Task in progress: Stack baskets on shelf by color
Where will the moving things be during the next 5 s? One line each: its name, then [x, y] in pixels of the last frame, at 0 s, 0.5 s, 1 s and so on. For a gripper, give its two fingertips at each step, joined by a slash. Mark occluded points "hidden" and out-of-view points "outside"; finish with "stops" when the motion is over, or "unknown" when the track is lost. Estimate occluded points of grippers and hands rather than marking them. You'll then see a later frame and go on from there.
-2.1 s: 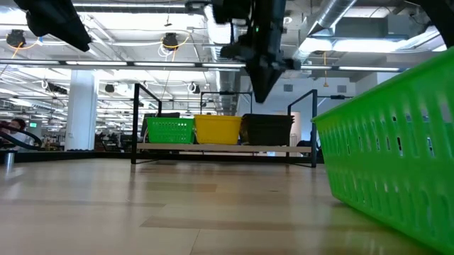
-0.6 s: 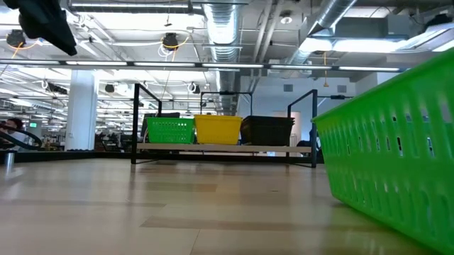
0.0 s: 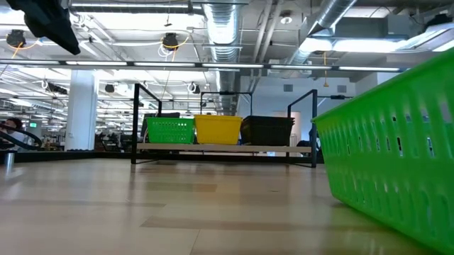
yellow plastic basket: hidden hidden hidden hidden hidden [422, 79] [242, 54] [217, 83] [220, 108] [225, 108] [230, 108]
yellow plastic basket: [218, 130] [218, 130] [218, 130] [218, 130] [218, 130] [218, 130] [218, 130] [218, 130] [221, 130] [227, 130] [232, 130]
black plastic basket stack: [267, 130] [267, 130] [267, 130] [267, 130] [267, 130] [267, 130] [267, 130] [268, 130] [269, 130] [274, 131] [279, 131]
robot's right gripper: outside outside outside outside outside [448, 64]/[449, 63] [229, 41]/[230, 41] [207, 68]/[207, 68] [206, 93]/[206, 93] [213, 98]/[213, 98] [224, 101]/[224, 101]

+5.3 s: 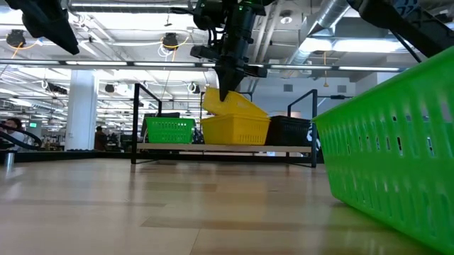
yellow plastic basket: [233, 108] [231, 104] [234, 101] [241, 100] [240, 100] [239, 101] [238, 101] [238, 101] [238, 101] [238, 102] [239, 110]
robot's right gripper: [222, 101]/[222, 101] [222, 101]/[222, 101] [217, 90]/[218, 91] [232, 92]/[232, 92] [231, 93]/[231, 93] stops

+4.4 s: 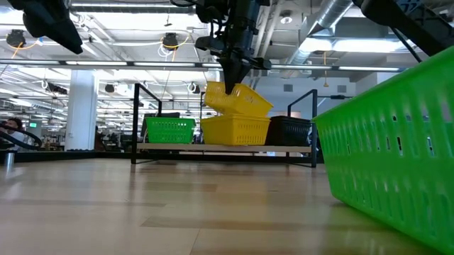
yellow plastic basket: [238, 101] [239, 109] [240, 117] [238, 124] [237, 125] [237, 125] [235, 126] [229, 126] stops
yellow plastic basket: [236, 130] [237, 131] [239, 131] [238, 130] [237, 130] [237, 130] [235, 130] [228, 131] stops
robot's right gripper: [229, 95]/[229, 95] [228, 94]/[228, 94] [232, 113]/[232, 113] [223, 113]/[229, 114] [223, 69]/[231, 74] [271, 107]/[271, 107] [248, 123]/[248, 123] [215, 117]/[215, 117] [260, 83]/[260, 83] [255, 85]/[255, 85] [263, 84]/[263, 84]

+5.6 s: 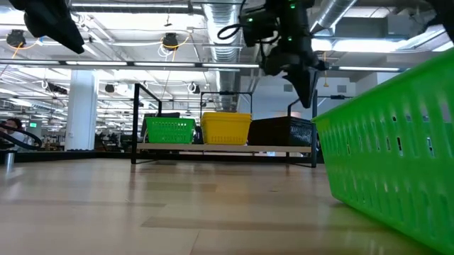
robot's left gripper: [82, 53]/[82, 47] [82, 53]/[82, 47] [78, 54]/[77, 48] [77, 55]/[77, 48] [80, 54]/[79, 48] [80, 54]/[80, 48] [84, 53]/[83, 47] [68, 59]/[66, 53] [68, 59]/[64, 53] stops
robot's right gripper: [309, 106]/[309, 106] [297, 123]/[297, 123] [284, 122]/[284, 122] [260, 116]/[260, 116] [270, 115]/[270, 115] [272, 110]/[272, 110] [277, 101]/[277, 101] [276, 2]/[276, 2] outside outside outside

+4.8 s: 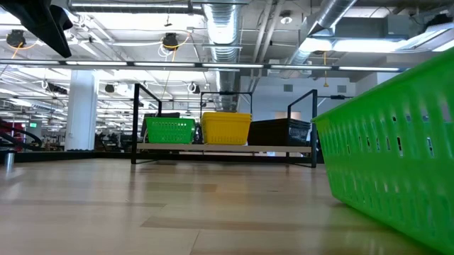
green plastic basket: [403, 149] [403, 149] [387, 142] [257, 148] [195, 145] [186, 145] [183, 151] stops
robot's left gripper: [68, 57]/[62, 52] [68, 57]/[62, 52] [69, 57]/[63, 52] [69, 57]/[63, 52] [68, 58]/[62, 52] [68, 58]/[62, 52] [73, 57]/[69, 51] [85, 66]/[88, 60] [98, 113]/[112, 107] [115, 117]/[131, 112] [128, 121]/[145, 117]
robot's right gripper: outside outside outside [286, 158]/[287, 158] [224, 146]/[225, 146] [210, 143]/[223, 145] [187, 78]/[210, 88] outside/[282, 4] outside outside outside

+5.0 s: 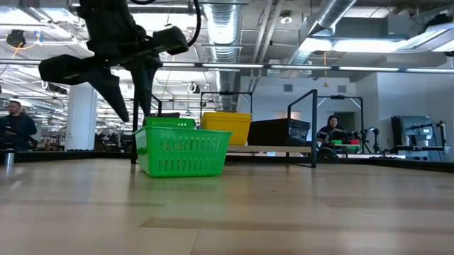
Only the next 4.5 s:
green plastic basket: [183, 151] [165, 150] [147, 150] [140, 133] [174, 50] [182, 54] [191, 57] [188, 74] [182, 94] [178, 103]
robot's left gripper: [128, 121]/[145, 117] [139, 160]/[158, 157] [92, 154]/[108, 156] [105, 154]/[116, 155] [153, 60]/[153, 60] [175, 32]/[175, 32] [172, 58]/[172, 58] [171, 82]/[171, 82] [161, 99]/[161, 99] [160, 102]/[160, 102]

